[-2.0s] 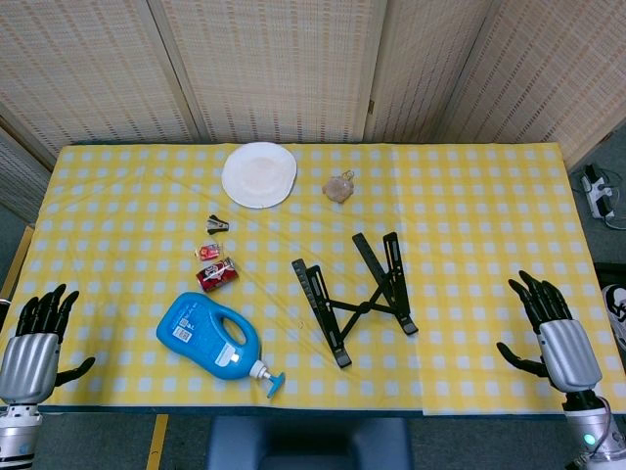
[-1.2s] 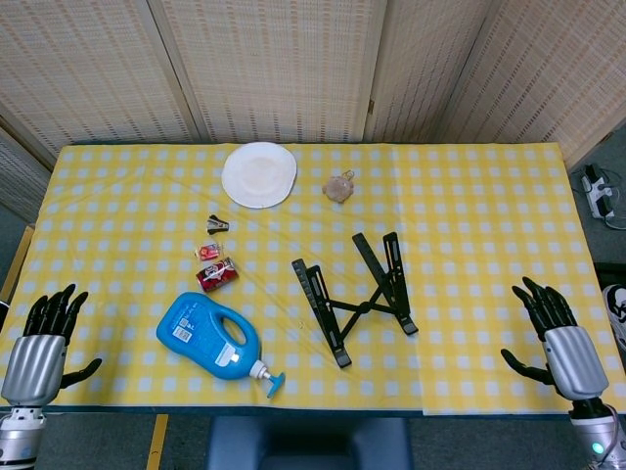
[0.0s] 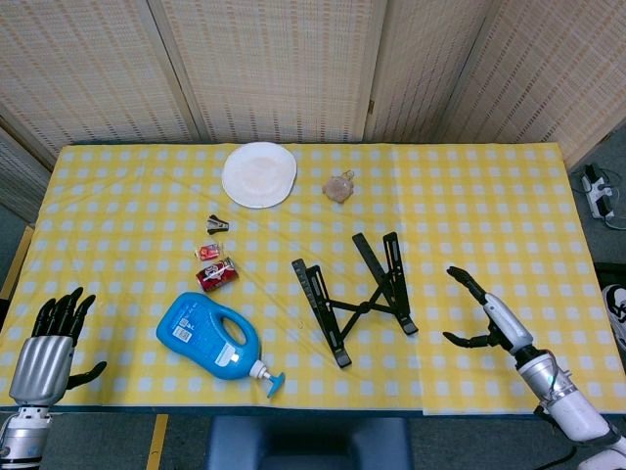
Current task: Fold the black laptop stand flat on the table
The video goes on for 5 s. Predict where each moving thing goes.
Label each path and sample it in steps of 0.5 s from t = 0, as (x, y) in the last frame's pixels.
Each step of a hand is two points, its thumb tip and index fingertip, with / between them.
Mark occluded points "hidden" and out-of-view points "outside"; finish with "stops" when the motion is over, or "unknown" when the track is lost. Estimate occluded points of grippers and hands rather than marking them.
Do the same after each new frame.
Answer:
black laptop stand: (356, 295) (356, 295) (349, 301) (329, 322) (328, 325) (328, 325) (328, 327) (329, 332) (331, 335) stops
left robot hand: (106, 363)/(95, 296) (107, 363)/(96, 296) (105, 364)/(94, 297) (104, 363)/(93, 296) (106, 364)/(97, 296) (110, 364)/(101, 296) (124, 363)/(118, 295) (136, 366)/(134, 297) stops
right robot hand: (443, 333)/(447, 270) (409, 318)/(406, 263) (399, 329)/(387, 276) (384, 357)/(370, 304) (395, 356)/(384, 297) (382, 318)/(373, 258) (374, 327)/(357, 265) (386, 360)/(362, 294) (388, 378)/(363, 315) (385, 376)/(362, 320) (384, 379)/(361, 328)

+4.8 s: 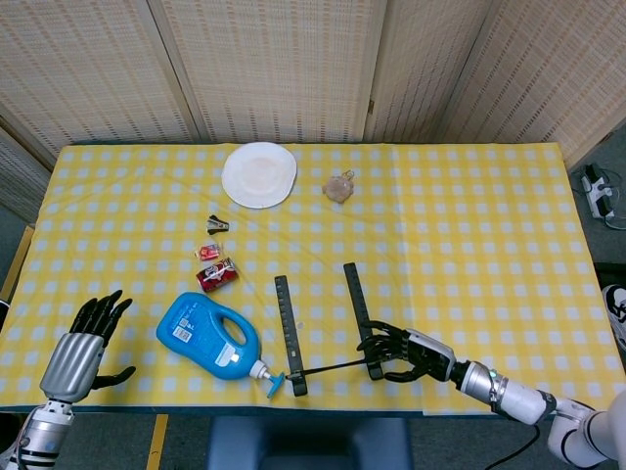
left robot hand: (135, 368)/(132, 300) (140, 369)/(138, 301) (186, 381)/(197, 313) (231, 392)/(253, 324) (265, 393)/(287, 324) (286, 389)/(306, 319) (294, 380)/(313, 308) (288, 362)/(306, 292) (286, 350)/(303, 288) (283, 353)/(300, 291) (285, 355)/(301, 297)
right robot hand: (383, 376)/(361, 325) (385, 383)/(360, 332) (388, 384)/(362, 325) (386, 386)/(360, 320) (371, 385)/(345, 318) (362, 385)/(338, 317) (365, 387)/(341, 320) (364, 394)/(339, 324) (355, 401)/(330, 330) stops

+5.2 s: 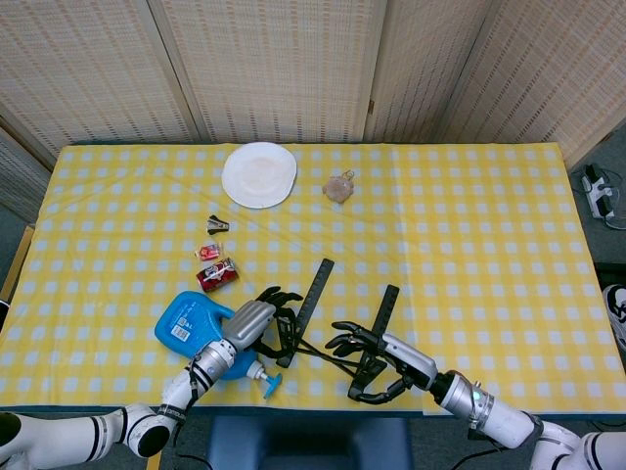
black laptop stand: (337, 333) (337, 333) (336, 332) (331, 322) (331, 322) (332, 319) stops
left robot hand: (288, 352)/(302, 299) (287, 350)/(301, 301) (288, 350)/(303, 304) (280, 338)/(293, 296) (271, 328)/(284, 286) (256, 317)/(267, 272) (251, 312)/(263, 265) (249, 301)/(264, 253) (257, 294)/(280, 244) (273, 303)/(300, 254) (271, 303)/(296, 254)
right robot hand: (356, 396)/(332, 324) (353, 395)/(330, 323) (353, 395)/(330, 324) (351, 390)/(327, 317) (357, 373)/(335, 301) (364, 350)/(352, 279) (384, 326)/(388, 256) (402, 324)/(414, 254) (387, 344)/(383, 309) (392, 336)/(381, 307) (389, 324)/(371, 295)

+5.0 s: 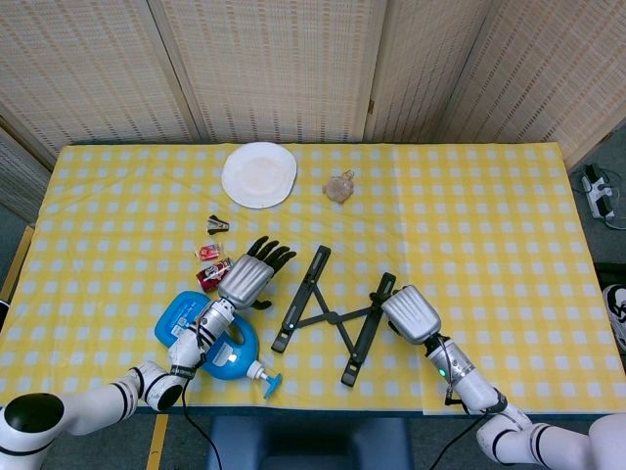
black laptop stand: (334, 315) (334, 315) (325, 315) (319, 318) (316, 323) stops
left robot hand: (271, 303)/(296, 254) (269, 305)/(292, 255) (274, 307)/(296, 256) (279, 312)/(300, 261) (286, 319)/(307, 266) (285, 314)/(307, 261) (265, 299)/(282, 241) (251, 295)/(264, 236) (245, 294)/(255, 234) (244, 294)/(254, 235) (241, 292)/(250, 231)
right robot hand: (389, 324)/(371, 295) (381, 315)/(363, 290) (368, 313)/(350, 290) (356, 313)/(339, 291) (342, 318)/(326, 295) (334, 322)/(317, 298) (322, 329)/(305, 314) (315, 336)/(291, 320) (314, 339)/(284, 322) (315, 341)/(284, 324) (314, 337)/(286, 317)

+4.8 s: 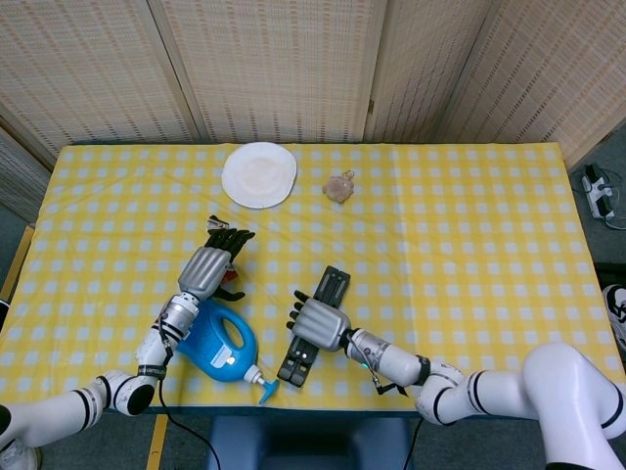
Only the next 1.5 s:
left robot hand: (245, 294)/(254, 234) (237, 289)/(245, 227) (193, 277)/(188, 211) (112, 314)/(94, 248)
right robot hand: (314, 342)/(288, 325) (313, 331)/(284, 305) (405, 311)/(379, 258) (494, 321)/(497, 259)

